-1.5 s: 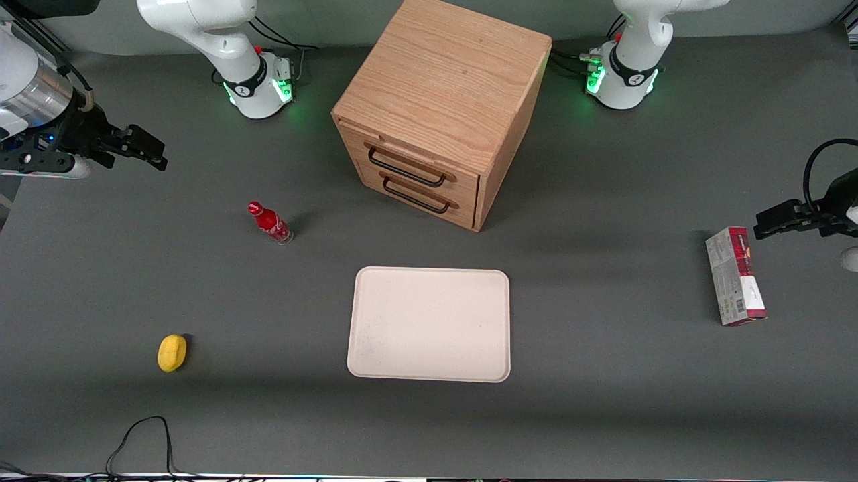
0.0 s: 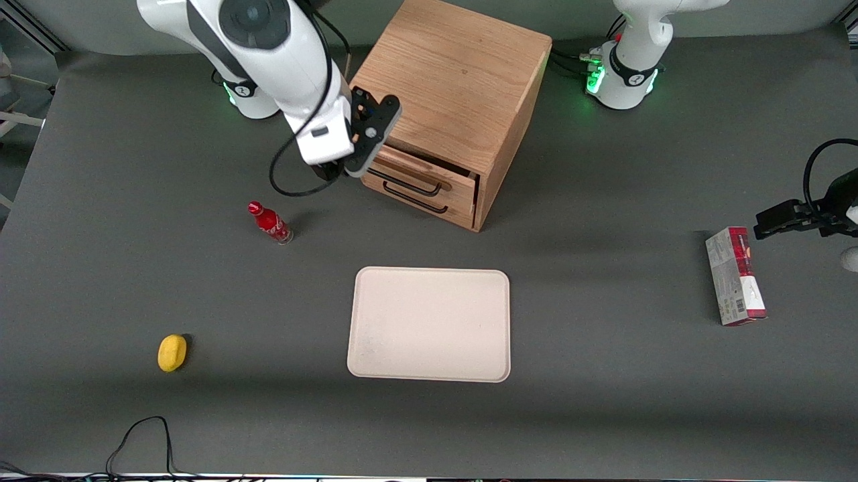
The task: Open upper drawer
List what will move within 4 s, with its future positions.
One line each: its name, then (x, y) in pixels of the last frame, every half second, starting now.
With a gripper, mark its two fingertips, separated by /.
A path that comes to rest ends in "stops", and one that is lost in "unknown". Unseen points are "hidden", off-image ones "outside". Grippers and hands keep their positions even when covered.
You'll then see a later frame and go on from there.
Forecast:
wooden upper drawer with black handle: (430, 125) (430, 125) (430, 125) (424, 137) (405, 171) (388, 201) (384, 207) stops
left gripper: (397, 107)/(373, 98) (403, 163)/(384, 150) (410, 173)/(393, 164) (401, 192)/(391, 185) (378, 231)/(369, 224) (350, 264)/(341, 257) (293, 268)/(277, 255) (197, 236)/(185, 217) (157, 177)/(150, 155)

